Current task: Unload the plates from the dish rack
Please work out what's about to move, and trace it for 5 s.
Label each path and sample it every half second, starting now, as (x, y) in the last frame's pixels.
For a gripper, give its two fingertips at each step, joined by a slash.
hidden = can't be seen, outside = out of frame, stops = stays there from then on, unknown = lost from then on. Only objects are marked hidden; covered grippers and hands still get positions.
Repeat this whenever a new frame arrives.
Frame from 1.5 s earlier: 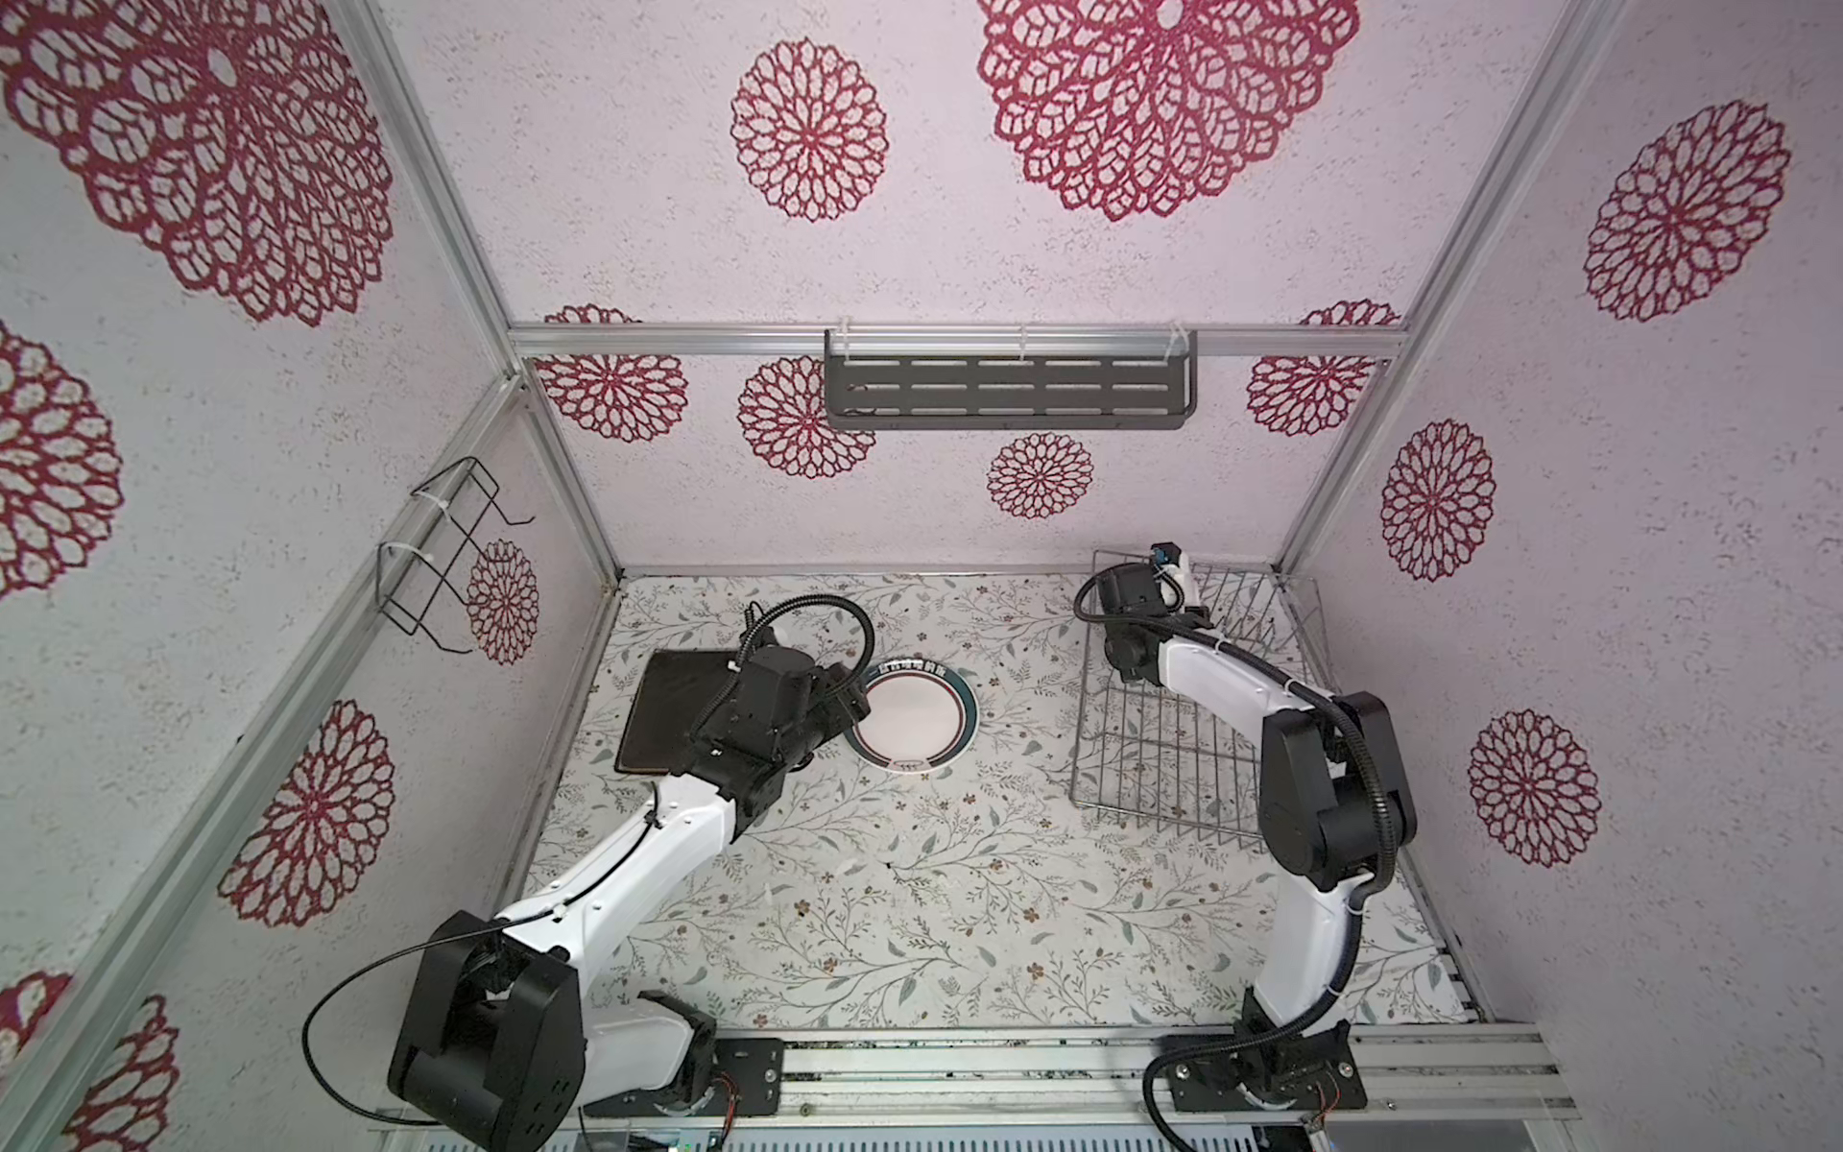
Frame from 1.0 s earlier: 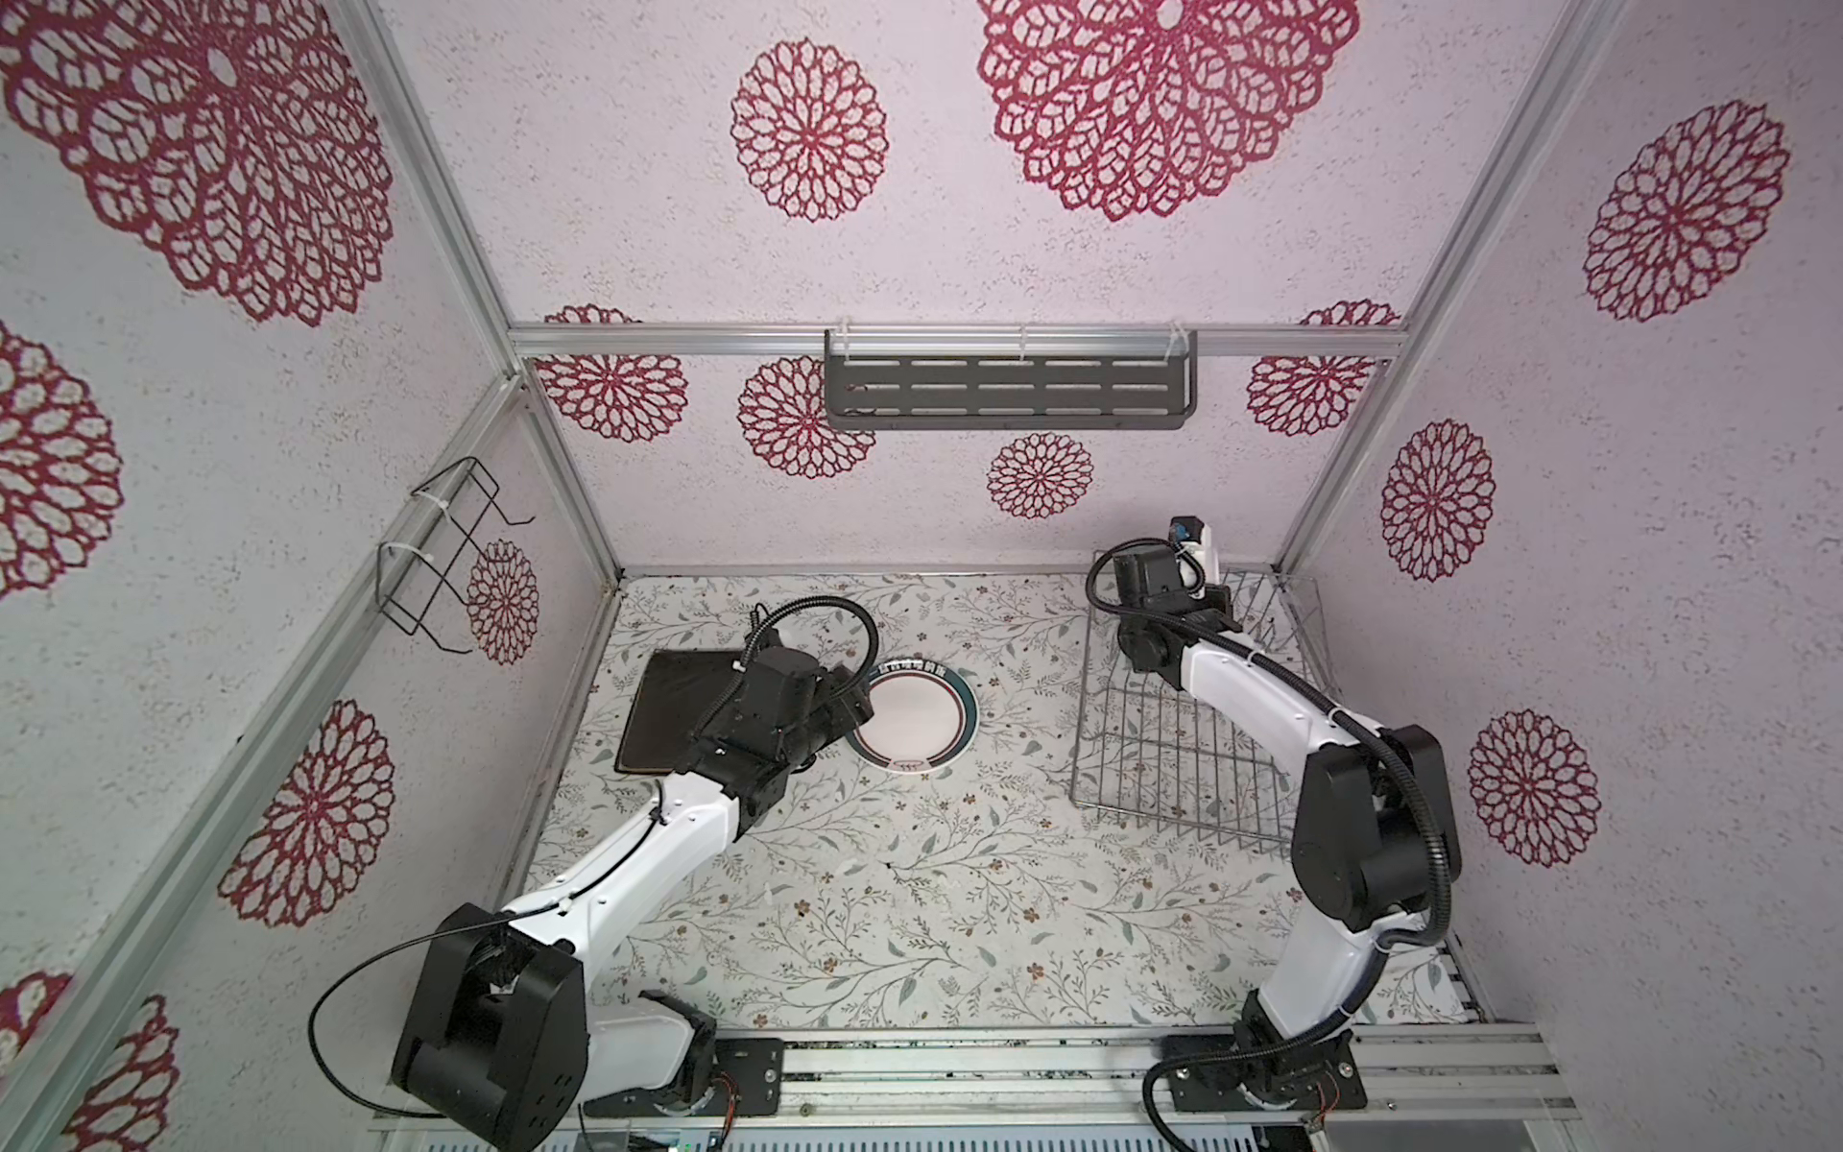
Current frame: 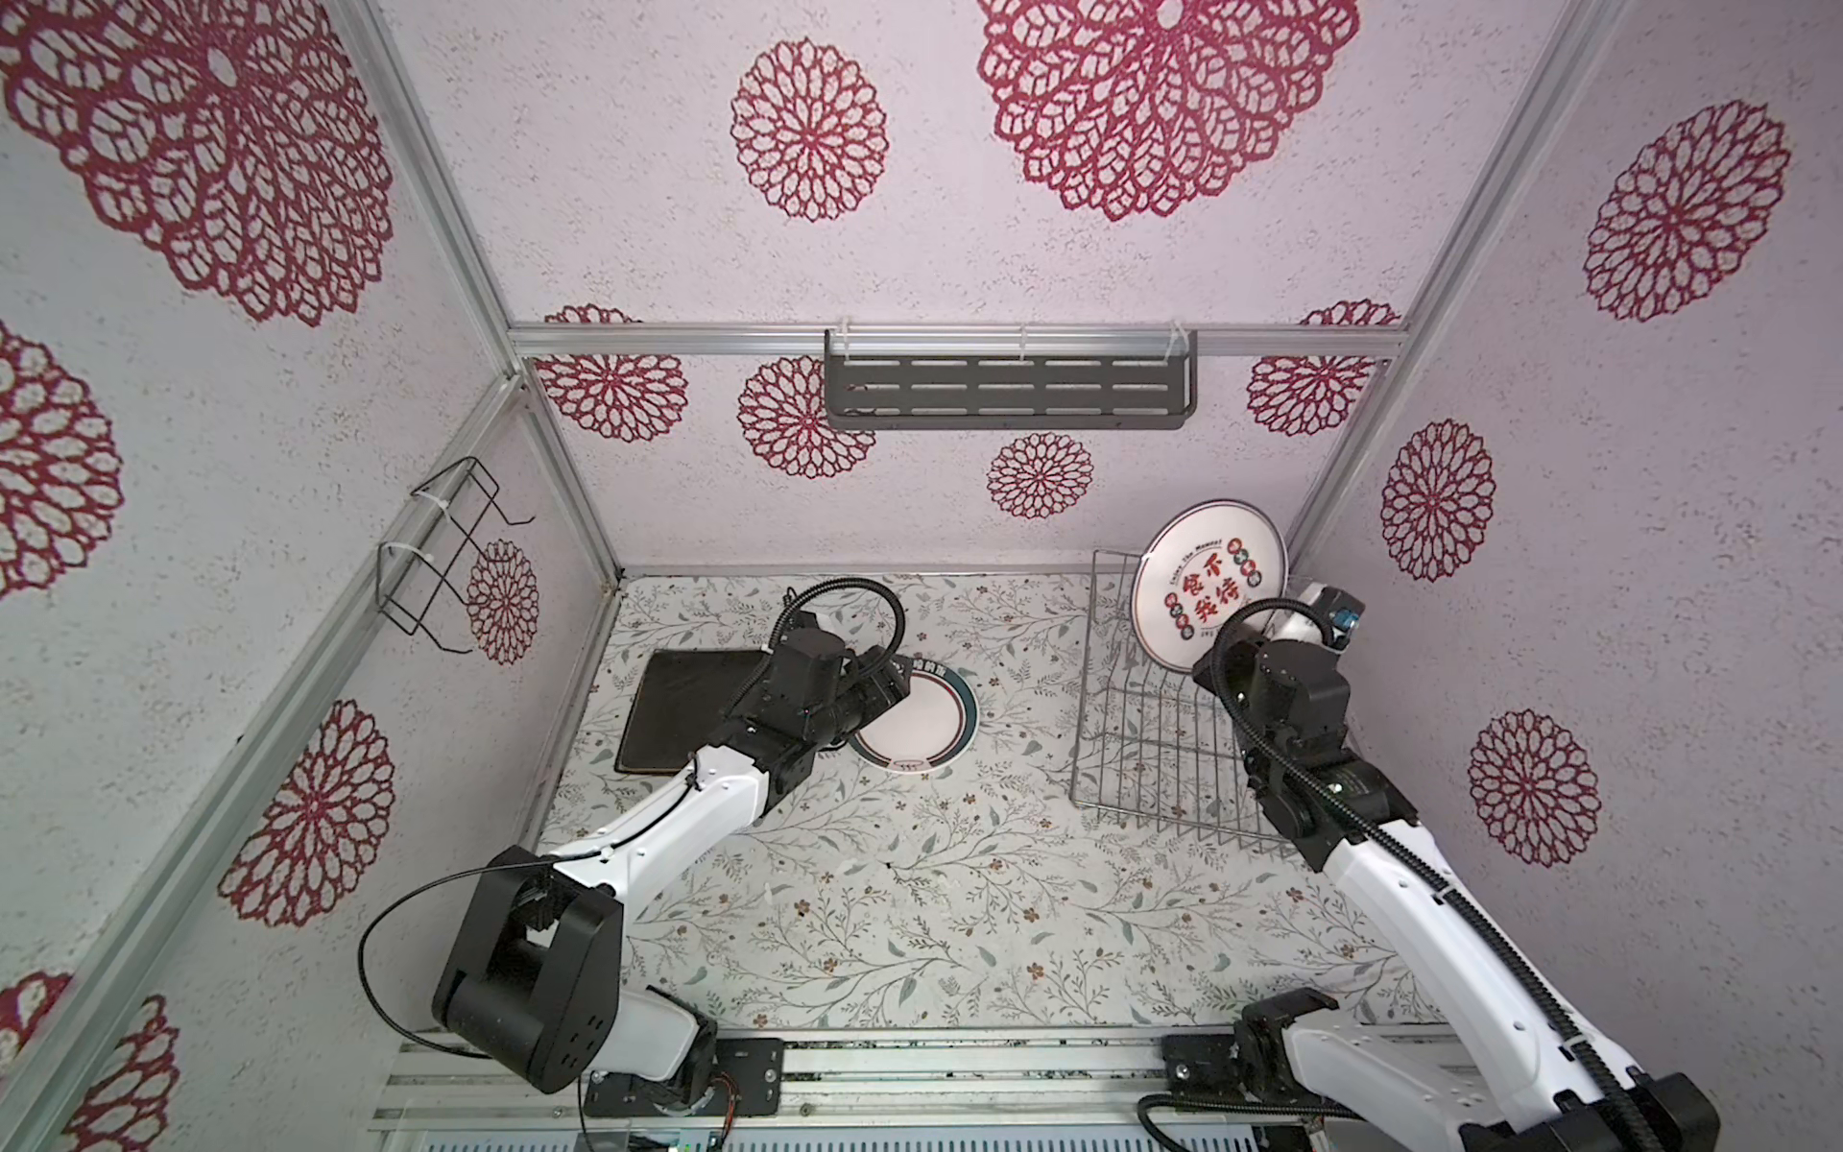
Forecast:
white plate with red characters: (1209, 585) (1164, 610) (1119, 636) (1083, 657) (1087, 657) (1086, 659) (1087, 657) (1088, 654) (1087, 650) (1060, 642) (1001, 625)
robot's left gripper: (874, 692)/(911, 664) (892, 683)/(929, 655) (922, 669)/(957, 644) (965, 669)/(997, 644) (994, 680)/(1022, 660) (1010, 683)/(1029, 667) (1018, 680)/(1030, 670) (1020, 677)/(1026, 672) (1022, 672)/(1025, 669) (997, 666)/(1001, 662) (941, 644)/(944, 640)
robot's right gripper: (1229, 624)/(1236, 629) (1156, 698)/(1159, 703) (1110, 701)/(1113, 706) (1099, 703)/(1100, 709) (1103, 701)/(1104, 707) (1097, 701)/(1098, 706) (1095, 699)/(1096, 704) (1095, 697)/(1096, 702) (1092, 690)/(1095, 704) (1082, 670)/(1088, 701) (1058, 663)/(1069, 697)

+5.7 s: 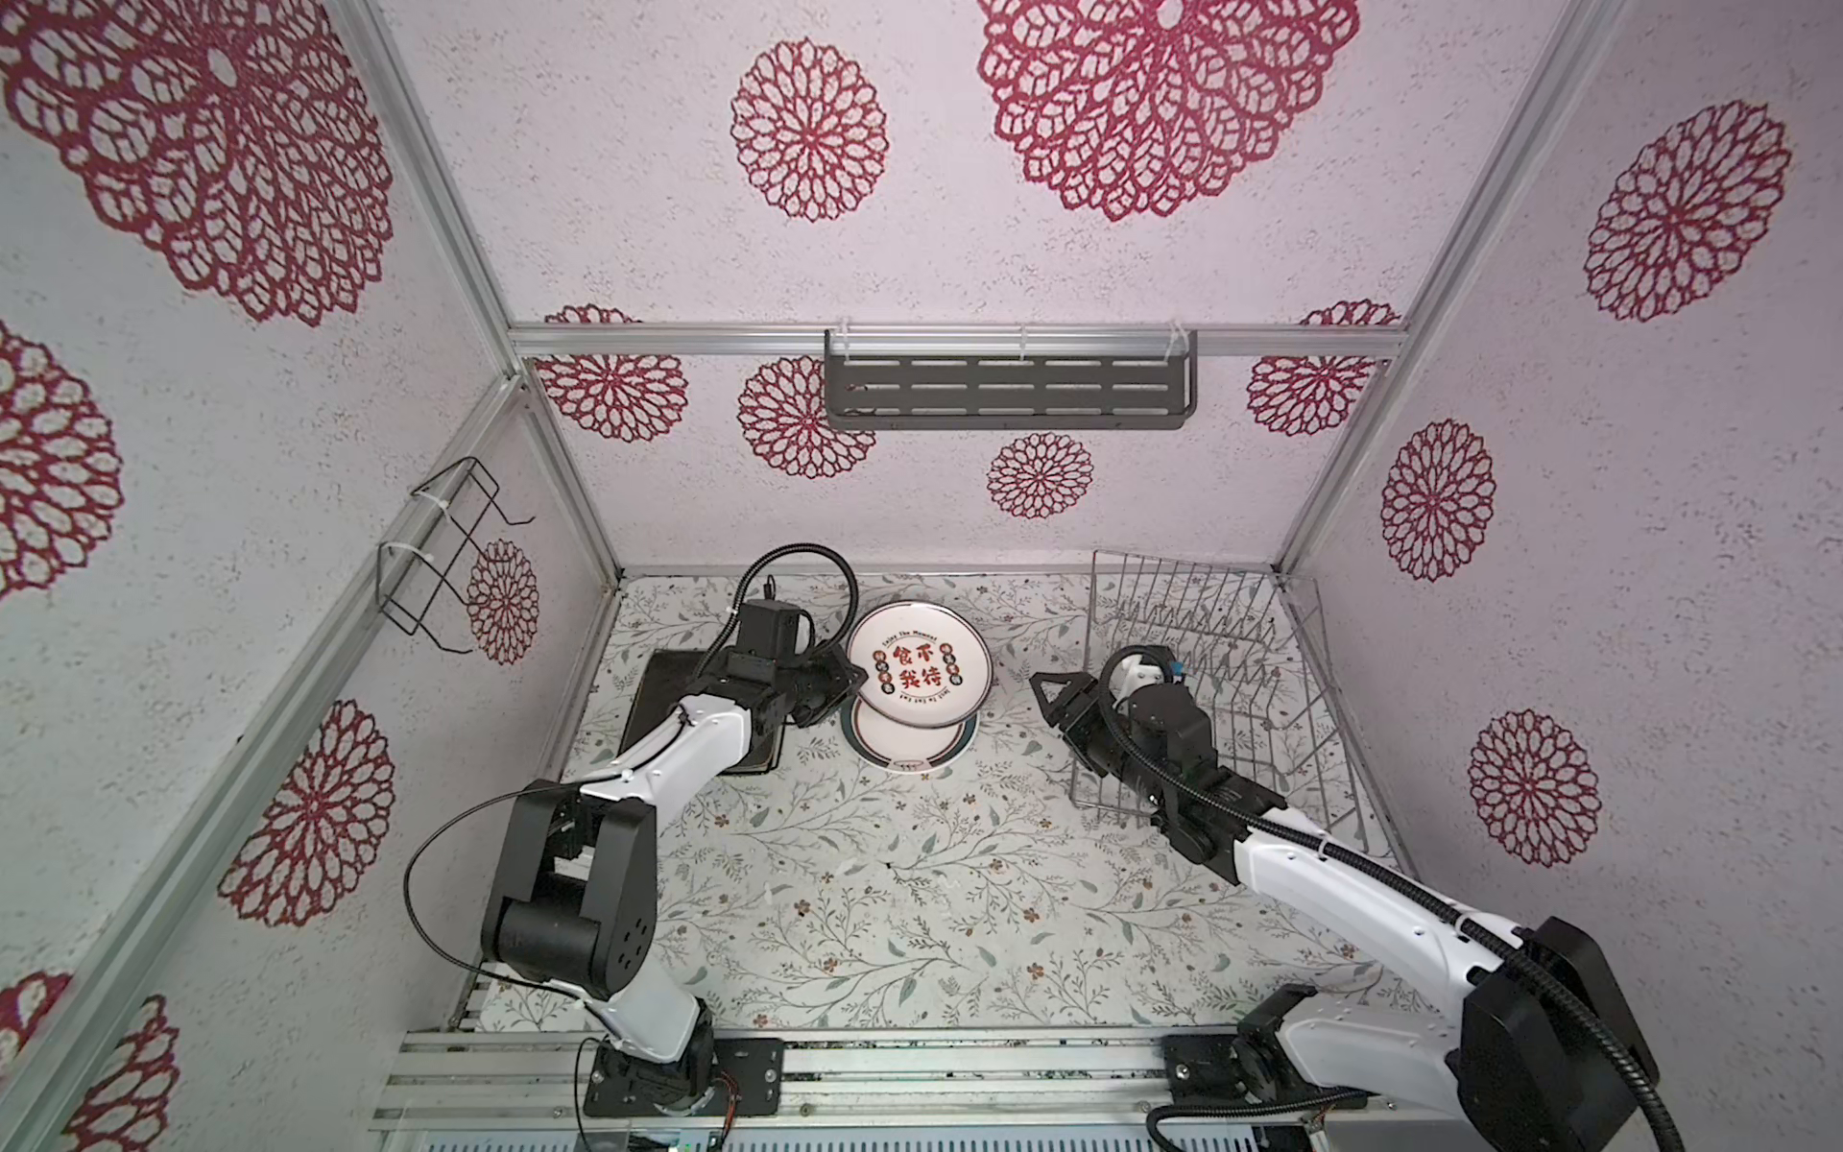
white plate with red characters: (916, 665) (904, 703) stops
robot's left gripper: (861, 677)/(865, 674) (850, 709)/(854, 706) (845, 711)/(849, 708) (853, 709)/(856, 707) (833, 730)/(861, 712) (832, 717)/(872, 692) (849, 709)/(889, 683) (832, 702)/(887, 679) (795, 618)/(860, 607) (711, 665)/(788, 662) (652, 707)/(731, 693)
robot's right gripper: (1033, 679)/(1056, 708) (1024, 704)/(1055, 729) (1018, 712)/(1050, 736) (1016, 713)/(1048, 737) (1016, 714)/(1049, 739) (1018, 717)/(1051, 741) (1021, 719)/(1056, 743) (1054, 702)/(1094, 726) (1129, 698)/(1185, 725) (1163, 704)/(1226, 730) (1182, 706)/(1253, 728)

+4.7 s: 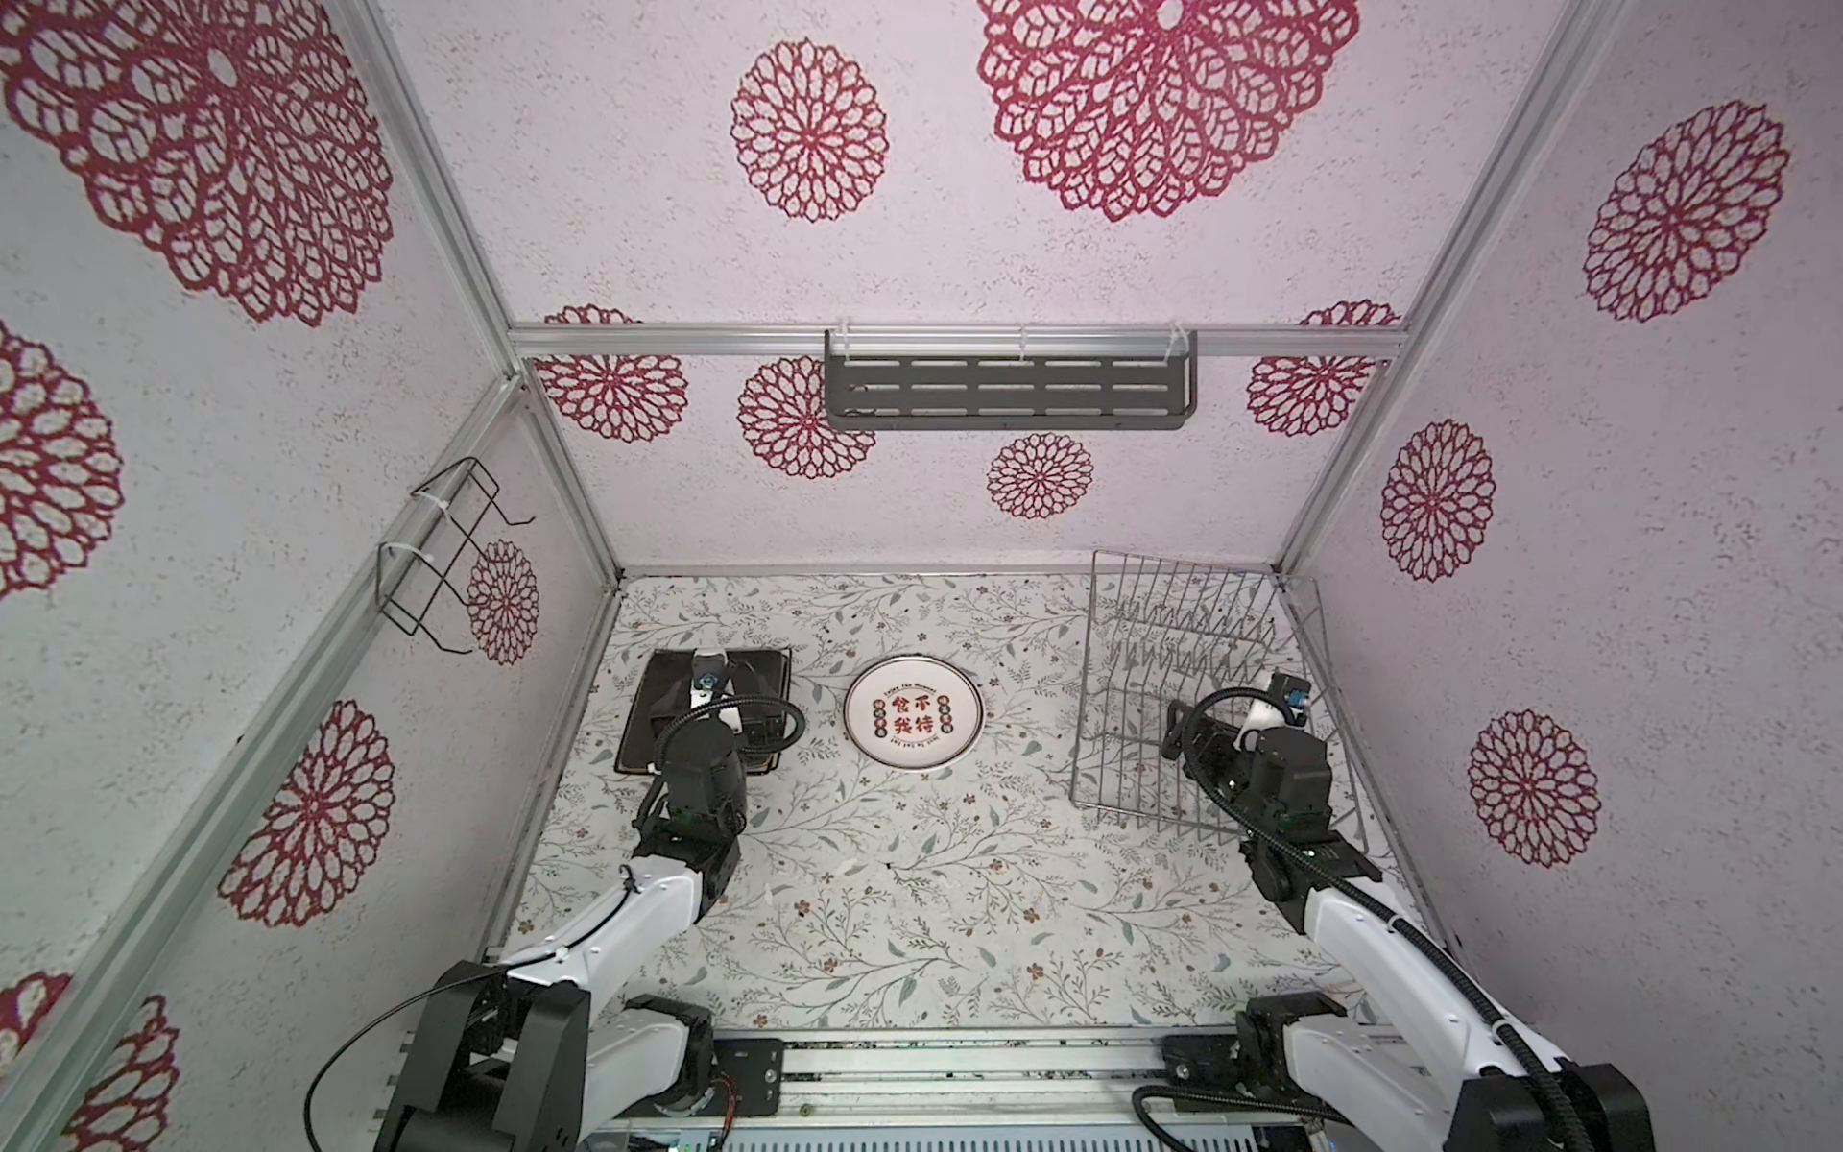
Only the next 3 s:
robot's left gripper: (680, 686)/(759, 680) (639, 725)/(716, 706) (629, 714)/(710, 694) (623, 745)/(697, 725) (630, 709)/(701, 692) (633, 715)/(704, 698) (611, 737)/(682, 710)
robot's right gripper: (1172, 706)/(1239, 730) (1186, 711)/(1259, 733) (1195, 714)/(1267, 738) (1204, 712)/(1281, 734) (1205, 729)/(1284, 745) (1197, 719)/(1274, 732) (1194, 707)/(1272, 718)

